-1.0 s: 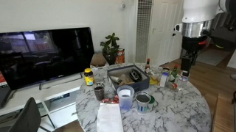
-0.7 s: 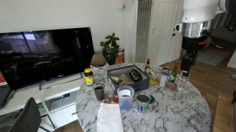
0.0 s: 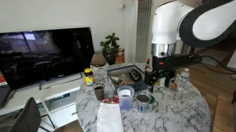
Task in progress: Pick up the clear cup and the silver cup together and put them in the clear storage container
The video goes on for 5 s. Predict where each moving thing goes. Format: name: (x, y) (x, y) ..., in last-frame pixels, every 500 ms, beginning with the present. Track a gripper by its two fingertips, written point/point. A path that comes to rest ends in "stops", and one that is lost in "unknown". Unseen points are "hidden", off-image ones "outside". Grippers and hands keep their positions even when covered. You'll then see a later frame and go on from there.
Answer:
clear plastic cup: (126, 98) (126, 98) (126, 98) (126, 98) (126, 98) (126, 98) (127, 97) (127, 97) (131, 88) (131, 80) (128, 74)
silver cup: (143, 102) (143, 102) (143, 102) (143, 102) (143, 102) (143, 102) (142, 100) (142, 99) (146, 87) (145, 78) (142, 71)
gripper: (166, 86)/(152, 91) (147, 93)/(132, 93) (148, 96)/(133, 96) (145, 94)/(131, 93) (141, 97)/(128, 95) (141, 99)/(129, 97) (138, 100)/(133, 99) (135, 97)/(134, 97) (140, 88)/(139, 88) (141, 76)/(140, 76) (140, 74)/(139, 74)

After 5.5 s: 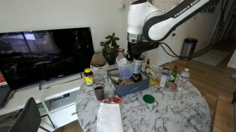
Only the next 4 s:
clear plastic cup: (125, 66) (125, 71) (126, 75) (126, 80) (126, 82) stops
silver cup: (138, 64) (138, 69) (137, 74) (137, 79) (138, 82) stops
gripper: (133, 64)/(132, 64) (129, 69)/(129, 69) (131, 72)/(130, 72) (132, 78)/(131, 78) (133, 82)/(132, 82) (134, 81)/(128, 82) (136, 72)/(126, 73) (137, 55)/(126, 57) (141, 48)/(129, 50)

